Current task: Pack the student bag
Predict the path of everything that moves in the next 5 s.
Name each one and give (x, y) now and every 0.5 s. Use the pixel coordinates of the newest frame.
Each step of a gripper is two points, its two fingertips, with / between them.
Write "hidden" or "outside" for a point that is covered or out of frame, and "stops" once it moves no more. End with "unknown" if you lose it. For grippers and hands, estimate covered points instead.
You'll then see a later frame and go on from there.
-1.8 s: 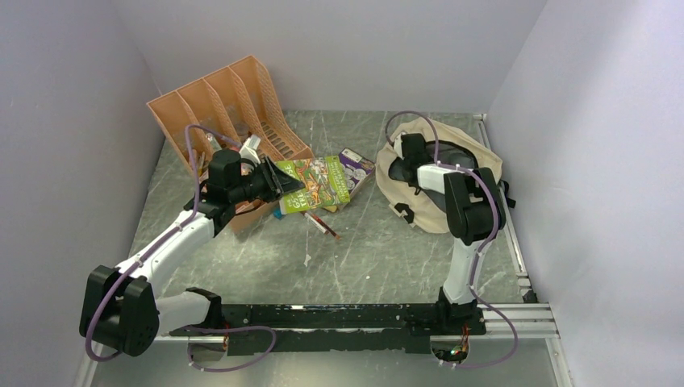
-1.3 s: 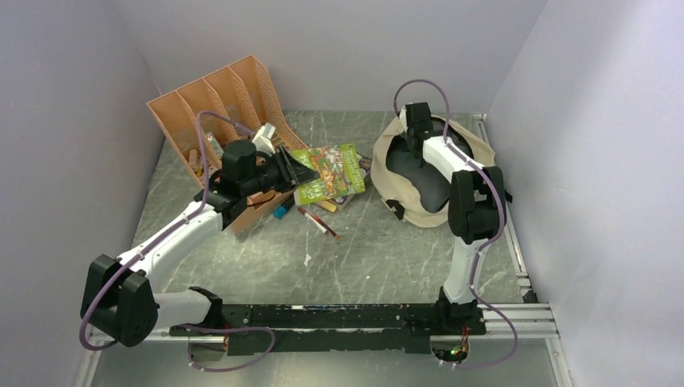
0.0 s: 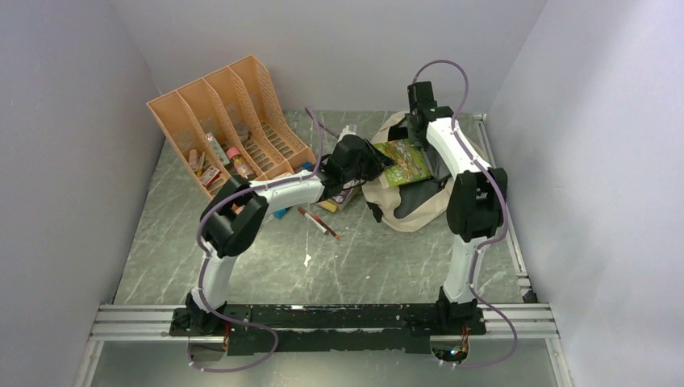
green book: (403, 164) (406, 161) (408, 158) (410, 164) (413, 168) (414, 169) (416, 168) (417, 168) (423, 164) (429, 165) (430, 165)
robot's left gripper: (393, 167)/(397, 164) (401, 164)/(405, 160) (417, 156)/(420, 153) (414, 167)/(427, 155) (393, 164)/(408, 152) (370, 161)/(387, 152) (392, 188)/(408, 181) (405, 180)/(414, 175) (413, 184)/(424, 178) (384, 161)/(398, 156) (319, 163)/(337, 160)
robot's right gripper: (419, 145)/(420, 144) (418, 140)/(419, 140) (413, 143)/(414, 143) (415, 147)/(416, 147) (433, 148)/(434, 148) (440, 148)/(441, 148) (437, 149)/(438, 149) (434, 151)/(435, 151) (434, 151)/(435, 151) (457, 154)/(458, 154) (449, 145)/(461, 146)

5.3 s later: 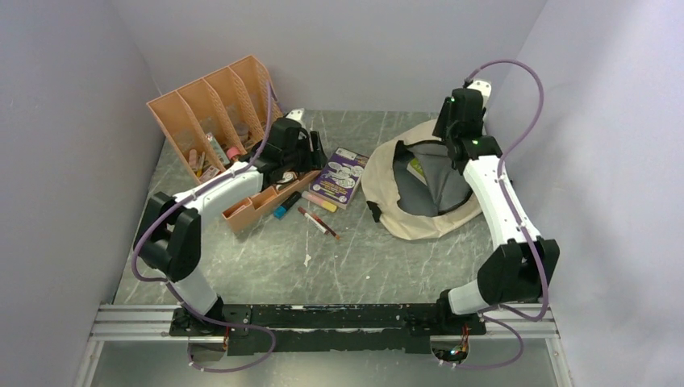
robot's left gripper: (309, 162)/(327, 160) (310, 162)/(327, 162) (316, 162)/(332, 162) (317, 176)/(331, 175) (314, 177)/(330, 176) (305, 174)/(322, 172) (315, 175)/(331, 174) (321, 178)/(335, 177) (317, 181)/(336, 179) (318, 184)/(336, 180) (324, 188)/(338, 183)
robot's right gripper: (443, 125)/(460, 130) (363, 134)/(375, 139) (353, 184)/(363, 190) (352, 187)/(362, 193) (352, 191)/(362, 197) (348, 192)/(359, 199) (345, 191)/(358, 199) (346, 185)/(357, 193) (354, 188)/(355, 188) stops

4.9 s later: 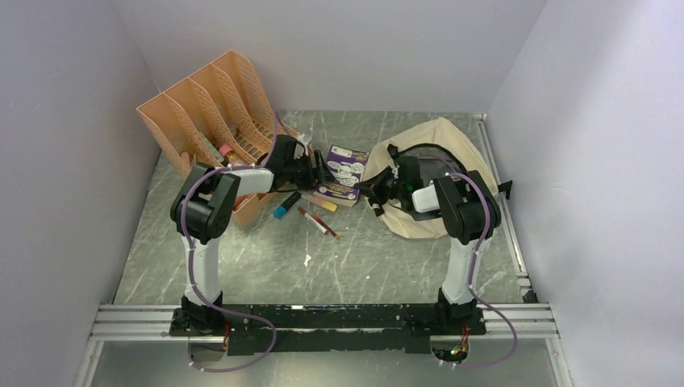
purple book: (342, 174) (343, 174) (348, 165) (344, 139) (342, 141) (343, 167) (343, 176) (345, 165) (360, 153) (374, 149) (354, 150)
robot's left gripper: (322, 188)/(338, 183) (330, 192)/(338, 189) (336, 181)/(339, 180) (326, 158)/(329, 159) (316, 153)/(318, 158) (317, 171)/(318, 177) (321, 179)/(321, 185) (319, 157)/(324, 176) (315, 131)/(336, 141) (327, 141)/(344, 151) (317, 149)/(325, 166)
robot's right gripper: (358, 190)/(358, 190) (359, 190)/(359, 190) (364, 187)/(370, 193) (371, 167)/(385, 173) (386, 137)/(406, 128) (369, 160)/(382, 128) (359, 183)/(362, 162) (360, 167)/(362, 161) (417, 137)/(423, 137) (401, 145)/(406, 145) (369, 145)/(372, 143)

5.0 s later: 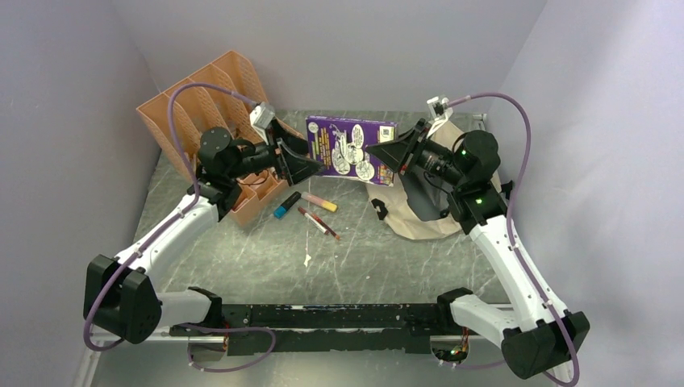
purple book: (352, 150) (342, 153) (339, 155) (337, 152) (325, 144) (307, 151) (305, 154) (305, 154) (305, 156) (312, 159) (332, 160)
beige backpack: (432, 179) (432, 179) (432, 179) (432, 179) (432, 179) (432, 179) (432, 179) (432, 179) (421, 178) (402, 178) (393, 181)
robot's left gripper: (317, 149)/(325, 166) (320, 150)/(321, 169) (324, 161)/(322, 169) (326, 166)/(325, 169) (311, 153)/(314, 155) (295, 161)/(300, 162) (294, 163)/(299, 164) (295, 165)/(300, 166) (294, 164)/(299, 166) (299, 168)/(304, 168) (334, 187)/(338, 185)
robot's right gripper: (368, 146)/(371, 143) (361, 148)/(362, 145) (358, 149)/(358, 147) (357, 143)/(366, 134) (395, 143)/(419, 141) (397, 181)/(419, 174) (413, 179)/(427, 172) (421, 179)/(433, 172) (426, 170)/(427, 170) (385, 153)/(385, 153) (385, 146)/(385, 146)

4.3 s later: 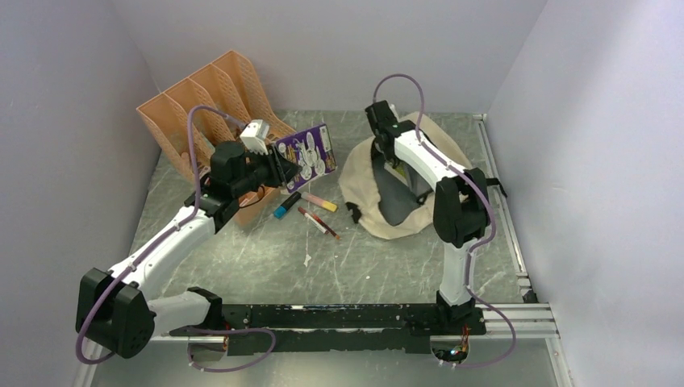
green book: (406, 165) (395, 168) (384, 171) (374, 173) (375, 174) (375, 173) (373, 174) (371, 175) (370, 176) (367, 178) (364, 178)
purple book: (305, 158) (324, 160) (344, 161) (363, 162) (370, 166) hidden hidden (369, 169) (368, 170) stops
beige backpack: (406, 176) (397, 179) (387, 182) (378, 185) (378, 184) (379, 182) (378, 183) (376, 184) (374, 185) (372, 187) (368, 188)
robot's left gripper: (295, 167)/(301, 167) (324, 182)/(328, 180) (347, 183)/(351, 180) (367, 167)/(370, 164) (392, 165)/(395, 162) (403, 161)/(406, 159) (390, 162)/(392, 159) (383, 158)/(386, 154) (377, 165)/(387, 152) (361, 175)/(371, 159) (330, 173)/(348, 163)
robot's right gripper: (403, 158)/(404, 157) (384, 148)/(384, 148) (384, 145)/(385, 145) (382, 147)/(382, 147) stops

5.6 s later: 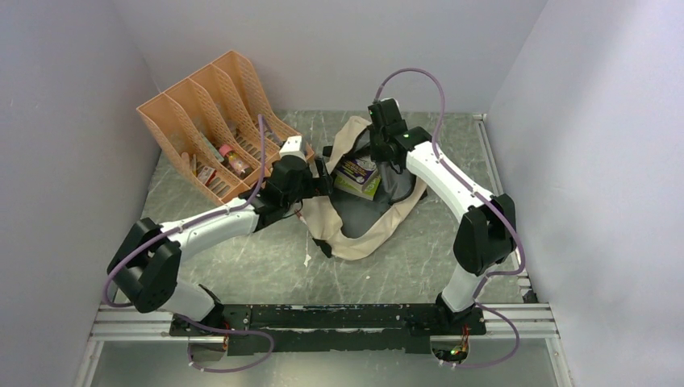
green book: (360, 179) (370, 178) (374, 179) hidden hidden hidden hidden hidden hidden hidden (364, 174)
purple book: (360, 170) (373, 169) (376, 171) hidden hidden hidden hidden hidden hidden hidden hidden
robot's left gripper: (303, 181)/(331, 179) (317, 184)/(338, 185) (330, 182)/(351, 183) (302, 187)/(325, 186) (292, 194)/(315, 191) (295, 195)/(319, 191) (311, 191)/(336, 185) (319, 189)/(342, 182) (313, 189)/(330, 184) (317, 186)/(317, 186) (318, 182)/(318, 182)
robot's right gripper: (378, 154)/(379, 154) (397, 147)/(398, 147) (400, 150)/(401, 149) (359, 167)/(374, 164) (384, 155)/(402, 156) (389, 183)/(408, 185) (395, 179)/(413, 181) (394, 178)/(412, 180) (394, 177)/(411, 180) (394, 177)/(411, 179) (389, 178)/(405, 179)

